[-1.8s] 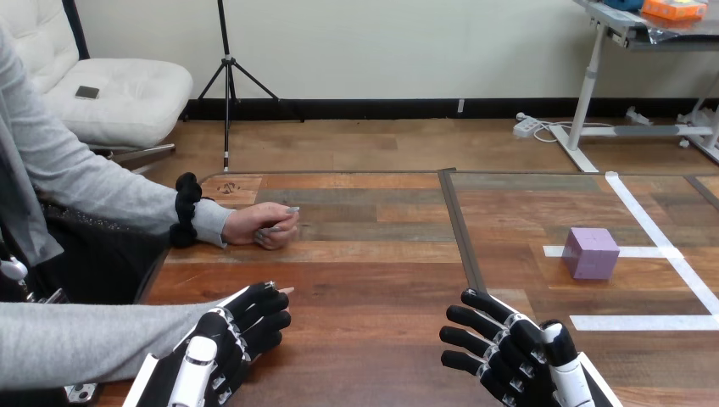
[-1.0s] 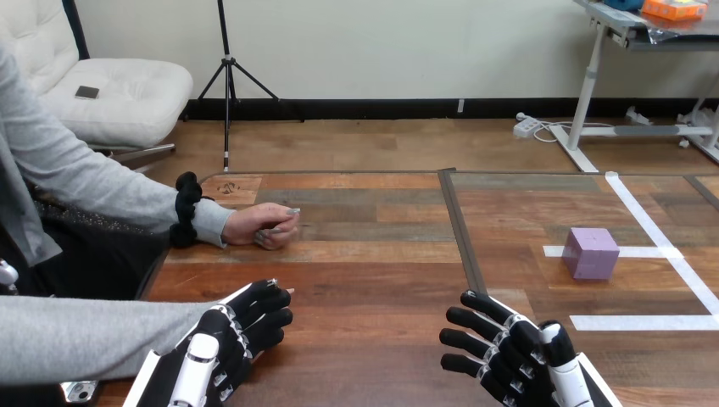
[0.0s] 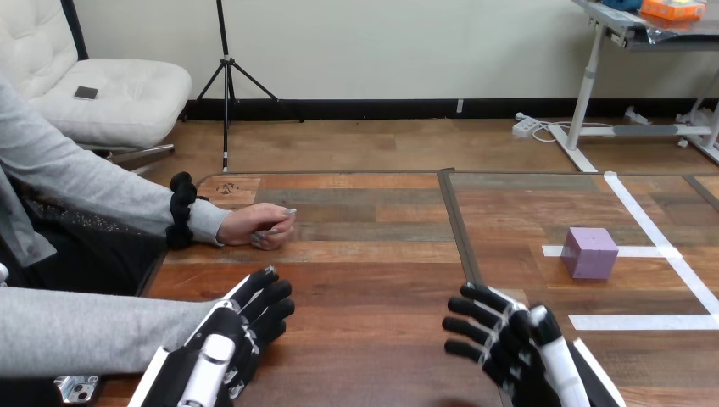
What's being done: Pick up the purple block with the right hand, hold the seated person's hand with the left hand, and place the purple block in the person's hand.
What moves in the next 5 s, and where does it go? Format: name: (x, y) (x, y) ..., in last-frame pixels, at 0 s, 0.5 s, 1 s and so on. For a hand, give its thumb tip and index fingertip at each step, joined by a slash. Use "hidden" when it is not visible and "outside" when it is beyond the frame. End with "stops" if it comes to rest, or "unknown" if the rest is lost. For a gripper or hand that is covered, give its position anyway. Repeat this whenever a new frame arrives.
left robot hand: (228, 310)/(273, 270) (222, 304)/(272, 262) (203, 302)/(256, 256) (183, 301)/(241, 251) (173, 300)/(232, 248) (175, 300)/(234, 249) (179, 301)/(238, 250) (182, 302)/(241, 251) stops
right robot hand: (538, 310)/(463, 289) (532, 272)/(465, 260) (550, 241)/(492, 231) (567, 210)/(518, 203) (577, 186)/(537, 183) (580, 171)/(548, 174) (589, 155)/(567, 161) (605, 139)/(592, 145) (619, 122)/(614, 129) (619, 108)/(627, 114) (604, 114)/(629, 113)

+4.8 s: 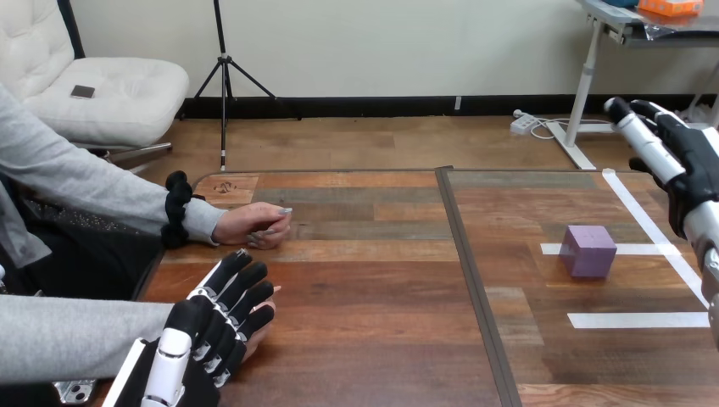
purple block: (590, 253) (590, 253) (590, 253) (590, 253) (590, 253) (590, 253) (590, 253) (590, 253) (590, 253) (580, 253) (574, 253)
left robot hand: (187, 304)/(244, 253) (188, 304)/(245, 253) (189, 304)/(245, 254) (191, 305)/(246, 254) (189, 303)/(246, 254) (186, 302)/(246, 253) (184, 301)/(248, 252) (184, 301)/(255, 257) (184, 300)/(258, 259) (184, 300)/(263, 263) (183, 300)/(266, 264)
right robot hand: (611, 105)/(631, 106) (593, 129)/(626, 123) (574, 153)/(620, 140) (556, 177)/(615, 157) (555, 192)/(620, 166) (553, 209)/(623, 174) (551, 220)/(619, 179) (547, 237)/(608, 186) (537, 250)/(592, 196) (527, 259)/(576, 202) (527, 259)/(574, 200)

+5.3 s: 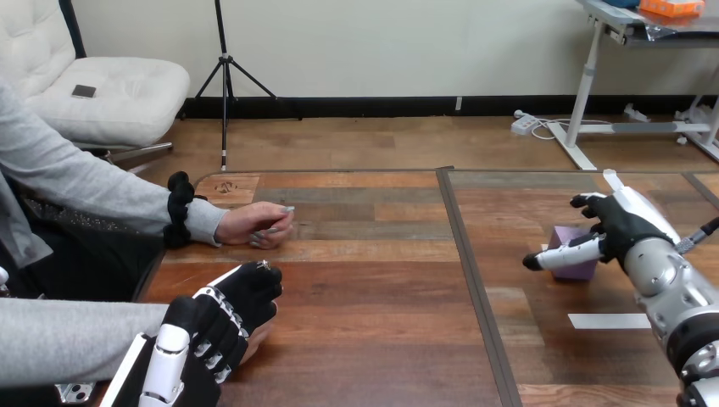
purple block: (573, 253) (563, 254) (563, 254) (559, 257) (556, 260) (553, 264) (550, 268) (547, 271) (546, 274) (544, 278) (545, 284)
right robot hand: (525, 262)/(572, 202) (513, 281)/(557, 221) (515, 283)/(557, 221) (518, 286)/(557, 221) (520, 289)/(555, 224) (518, 292)/(551, 229) (517, 296)/(547, 235) (518, 299)/(543, 239) (523, 307)/(540, 245) (524, 307)/(537, 250) (522, 307)/(538, 253)

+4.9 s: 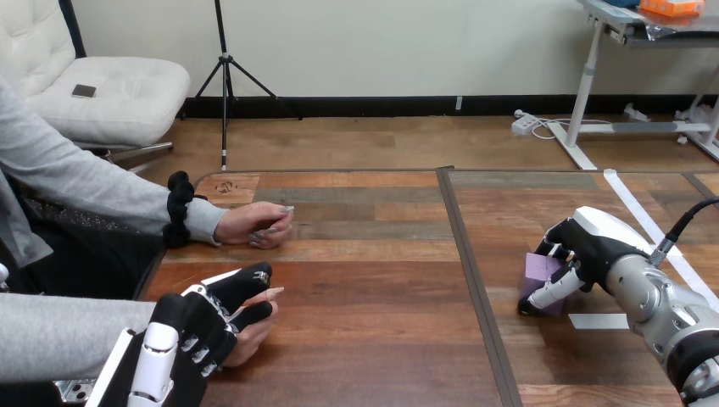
purple block: (545, 283) (546, 287) (548, 286) (549, 286) (545, 278) (543, 265) (540, 261) (543, 260) (546, 260) stops
left robot hand: (171, 297)/(266, 273) (170, 297)/(265, 277) (167, 296)/(262, 278) (164, 296)/(258, 280) (185, 297)/(259, 289) (216, 304)/(258, 275) (242, 329)/(239, 244) (244, 330)/(230, 236) (246, 330)/(221, 227) (244, 327)/(216, 219) (240, 327)/(217, 217)
right robot hand: (521, 307)/(537, 253) (522, 309)/(540, 255) (524, 309)/(541, 254) (526, 308)/(542, 253) (524, 302)/(536, 246) (520, 289)/(532, 235) (518, 284)/(529, 230) (521, 284)/(533, 230) (524, 283)/(537, 230) stops

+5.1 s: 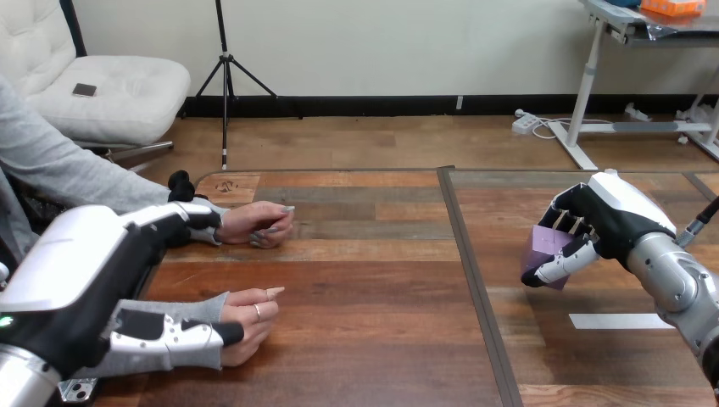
left robot hand: (239, 332)/(219, 221) (249, 352)/(234, 242) (244, 364)/(231, 253) (243, 367)/(229, 254) (241, 371)/(227, 255) (232, 376)/(216, 255) (230, 380)/(215, 261) (230, 382)/(217, 267) (229, 381)/(217, 270) (225, 381)/(215, 276) (219, 383)/(212, 284)

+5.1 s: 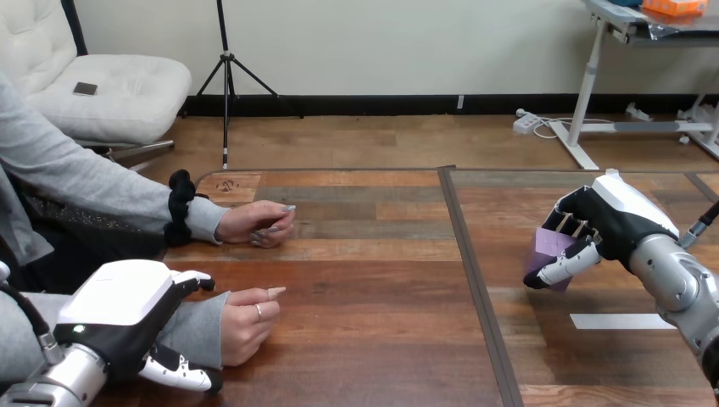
left robot hand: (218, 383)/(211, 286) (209, 387)/(207, 290) (202, 389)/(206, 289) (192, 389)/(205, 291) (189, 390)/(198, 292) (189, 389)/(192, 291) (188, 383)/(188, 289) (188, 371)/(185, 288) (193, 363)/(186, 288) (196, 360)/(188, 289) (199, 361)/(190, 291)
human hand (with ring) on the left: (285, 289)/(276, 311) (287, 290)/(277, 312) (291, 293)/(280, 314) (300, 300)/(287, 320) (310, 309)/(295, 326) stops

